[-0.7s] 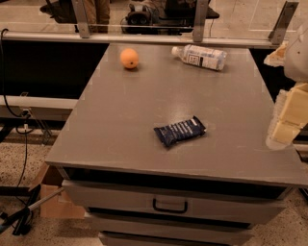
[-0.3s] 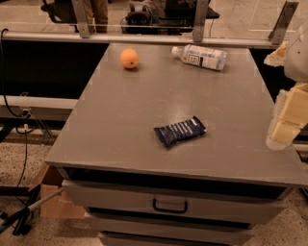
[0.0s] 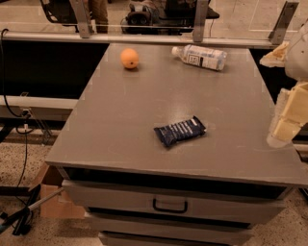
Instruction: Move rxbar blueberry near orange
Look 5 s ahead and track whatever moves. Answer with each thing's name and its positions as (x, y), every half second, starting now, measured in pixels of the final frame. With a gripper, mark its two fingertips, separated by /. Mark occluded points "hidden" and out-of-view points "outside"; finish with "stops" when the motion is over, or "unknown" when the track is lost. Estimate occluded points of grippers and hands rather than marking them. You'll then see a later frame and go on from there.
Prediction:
dark blue RXBAR blueberry bar: (180, 132) (180, 132) (180, 132) (180, 132) (180, 132) (180, 132) (180, 132) (180, 132) (180, 132) (180, 115) (181, 94)
white robot gripper with yellow fingers: (274, 143)/(261, 62) (268, 141)/(240, 66) (257, 141)/(223, 71) (244, 141)/(208, 75) (230, 142)/(193, 79) (219, 146)/(185, 86) (209, 150)/(177, 93) (198, 145)/(177, 106) (187, 140)/(178, 119) (184, 122)/(179, 105) (182, 100)/(182, 84)

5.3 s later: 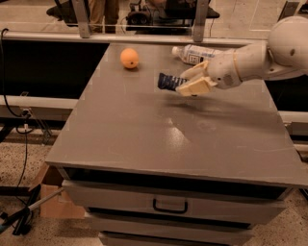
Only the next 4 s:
dark blue RXBAR blueberry bar: (178, 85) (173, 73) (168, 64) (161, 65) (153, 63) (147, 68) (149, 77) stops
white robot gripper with yellow fingers: (178, 90)/(181, 76) (172, 78)/(177, 66) (167, 69)/(173, 58) (160, 69)/(166, 58) (151, 67)/(157, 57) (145, 71)/(154, 56) (143, 76)/(160, 49) (167, 80)/(193, 47) (192, 83)/(226, 45)

